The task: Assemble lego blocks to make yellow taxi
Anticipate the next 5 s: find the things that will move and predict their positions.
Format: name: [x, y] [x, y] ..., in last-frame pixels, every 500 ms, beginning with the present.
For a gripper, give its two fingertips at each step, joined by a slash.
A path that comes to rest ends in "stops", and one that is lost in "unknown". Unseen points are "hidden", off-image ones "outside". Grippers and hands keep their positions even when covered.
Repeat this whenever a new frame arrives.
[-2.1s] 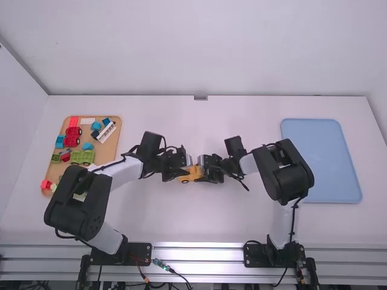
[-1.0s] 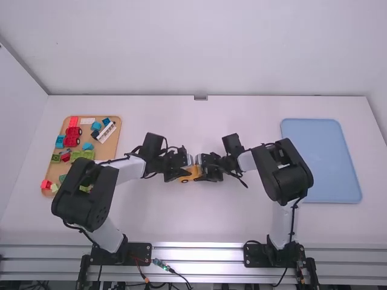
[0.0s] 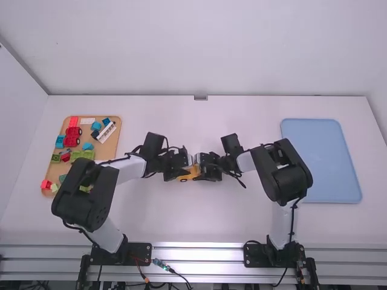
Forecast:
yellow lego taxi: [189, 173] [190, 173] [191, 173] [191, 172] [191, 170] [193, 168] [195, 169] [192, 170] [203, 157] [213, 143] [263, 134]
robot's left gripper: [189, 166]/[190, 173] [189, 167]/[189, 173] [190, 166]/[191, 172] [190, 165]/[192, 177] [187, 162]/[191, 185] [160, 135]/[175, 156] [148, 140]/[167, 158] [152, 143]/[169, 162] stops
robot's right gripper: [196, 177]/[196, 165] [196, 177]/[196, 165] [197, 177]/[197, 165] [197, 176]/[197, 165] [197, 176]/[197, 164] [199, 173]/[200, 162] [200, 178]/[201, 158] [195, 182]/[195, 163] [193, 178]/[193, 165] [207, 158]/[210, 148] [263, 130]/[275, 124]

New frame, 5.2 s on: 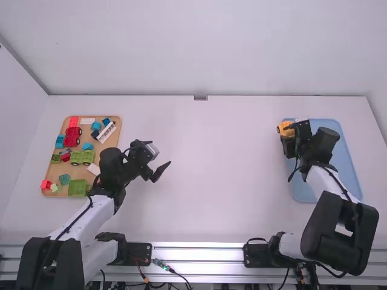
yellow lego taxi: [287, 131] [308, 153] [307, 166] [307, 167] [307, 167] hidden [307, 167] stops
robot's left gripper: [152, 142]/[169, 161] [152, 141]/[169, 159] [152, 141]/[170, 159] [152, 141]/[170, 160] [142, 141]/[163, 152] [131, 131]/[155, 138] [126, 146]/[147, 149] [128, 186]/[141, 187] [129, 177]/[134, 178] [128, 170]/[128, 170] [125, 166]/[125, 166]
robot's right gripper: [281, 135]/[295, 132] [303, 155]/[318, 156] [303, 165]/[316, 167] [298, 165]/[322, 169] [299, 151]/[326, 154] [275, 140]/[304, 138] [259, 156]/[282, 153] [264, 177]/[277, 177] [272, 171]/[277, 171] [278, 167]/[279, 167] [278, 167]/[278, 167]

